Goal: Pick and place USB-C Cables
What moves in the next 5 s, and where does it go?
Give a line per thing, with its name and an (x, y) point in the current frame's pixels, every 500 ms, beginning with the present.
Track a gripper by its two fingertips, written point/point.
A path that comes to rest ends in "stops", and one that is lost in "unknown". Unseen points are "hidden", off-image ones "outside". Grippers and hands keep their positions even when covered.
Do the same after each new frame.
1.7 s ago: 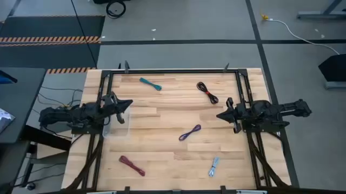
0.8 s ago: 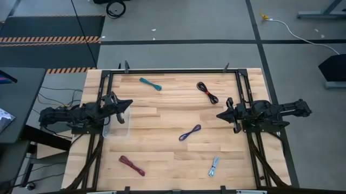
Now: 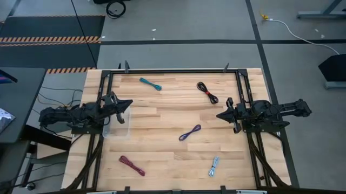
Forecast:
robot's left gripper: (133, 101)/(133, 101) (133, 101)/(133, 101) (133, 101)/(133, 101) (132, 100)/(132, 100) (129, 96)/(129, 96) (111, 84)/(111, 85) (128, 83)/(133, 92) (129, 82)/(135, 91) (131, 84)/(136, 92) (132, 86)/(137, 94) (135, 94)/(138, 102)
robot's right gripper: (216, 116)/(216, 116) (216, 116)/(216, 116) (216, 116)/(216, 116) (217, 116)/(217, 115) (220, 112)/(220, 111) (227, 106)/(226, 105) (228, 95)/(230, 87) (207, 85)/(212, 77) (207, 92)/(211, 86) (210, 98)/(214, 92) (209, 99)/(212, 94)

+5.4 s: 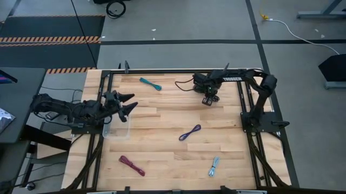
black cable with red tie: (208, 93) (179, 99) (160, 104) (155, 106) (152, 108) (152, 108) (151, 106) (152, 106) (150, 104) (135, 105) (121, 107)
robot's left gripper: (135, 95)/(138, 102) (134, 93)/(138, 101) (137, 97)/(139, 106) (143, 99)/(145, 111) (148, 103)/(149, 115) (150, 100)/(152, 111) (151, 103)/(151, 105) (150, 101)/(151, 103) (149, 98)/(150, 99) (136, 99)/(137, 100) (121, 108)/(122, 109)
robot's right gripper: (210, 97)/(211, 96) (185, 102)/(185, 100) (161, 105)/(161, 104) (153, 110)/(153, 109) (153, 111)/(153, 109) (153, 112)/(153, 110) (153, 113)/(153, 110) (153, 114)/(153, 108) (154, 105)/(156, 94) (167, 105)/(169, 94) (175, 110)/(177, 99)

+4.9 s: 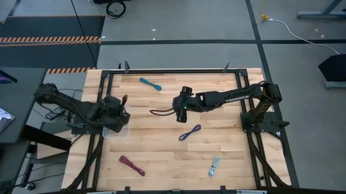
black cable with red tie: (122, 106) (122, 110) (123, 114) (122, 120) (122, 122) (118, 126) stops
robot's left gripper: (123, 107)/(124, 108) (121, 115)/(123, 117) (119, 112)/(124, 115) (130, 97)/(135, 102) (134, 98)/(139, 102) (125, 106)/(129, 110) (130, 97)/(134, 100) (144, 100)/(146, 105) (152, 105)/(154, 109) stops
robot's right gripper: (174, 109)/(176, 99) (176, 111)/(178, 100) (176, 111)/(178, 100) (176, 110)/(178, 100) (176, 110)/(177, 100) (176, 110)/(178, 100) (176, 110)/(178, 100) (183, 117)/(183, 107) (196, 135)/(191, 126) (195, 133)/(192, 125) (195, 131)/(193, 125)

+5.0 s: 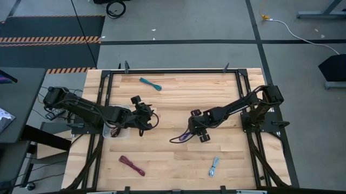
purple cable: (190, 133) (181, 126) (169, 118) (166, 114) (165, 113) (165, 113) (166, 108) (163, 108) stops
robot's left gripper: (152, 105)/(154, 109) (152, 105)/(154, 109) (157, 104)/(159, 109) (159, 103)/(161, 107) (160, 103)/(160, 103) (162, 109)/(162, 110) (157, 105)/(160, 113) (156, 103)/(160, 113) (158, 102)/(162, 112) (161, 106)/(164, 114) (160, 107)/(162, 113)
robot's right gripper: (195, 131)/(193, 125) (187, 124)/(186, 124) (170, 114)/(170, 114) (169, 114)/(169, 113) (168, 114)/(168, 114) (169, 114)/(169, 113) (172, 109)/(172, 108) (167, 107)/(167, 106) (166, 109)/(166, 109) stops

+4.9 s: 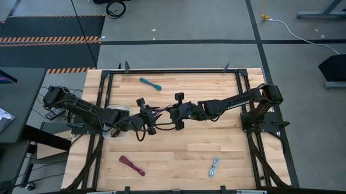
purple cable: (162, 110) (162, 110) (159, 108) (141, 108) (128, 111) (125, 116) (122, 120) stops
robot's left gripper: (160, 107)/(162, 114) (160, 110)/(161, 112) (159, 108)/(160, 109) (140, 107)/(140, 108) (122, 108)/(123, 109) (121, 117)/(122, 118) (114, 113)/(121, 116) (134, 108)/(139, 114) (138, 149)/(138, 156) (134, 162)/(133, 170) (132, 159)/(130, 167)
robot's right gripper: (167, 109)/(167, 109) (167, 110)/(167, 109) (167, 111)/(167, 108) (173, 112)/(173, 102) (174, 110)/(174, 101) (172, 109)/(173, 100) (170, 109)/(171, 100) (175, 124)/(174, 115) (201, 145)/(199, 137) (210, 152)/(208, 144) (218, 157)/(216, 149)

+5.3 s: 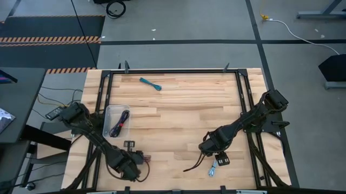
maroon cable: (136, 160) (128, 132) (118, 120) (118, 121) (119, 118) (119, 118) (119, 118) (119, 118) (119, 120) stops
robot's left gripper: (132, 159)/(132, 160) (125, 134)/(126, 135) (112, 123)/(113, 123) (118, 120)/(119, 121) (117, 119)/(123, 123) (120, 116)/(125, 120) (117, 121)/(120, 122) (115, 125)/(115, 125) (119, 118)/(123, 121) (121, 114)/(127, 118) (120, 119)/(121, 120)

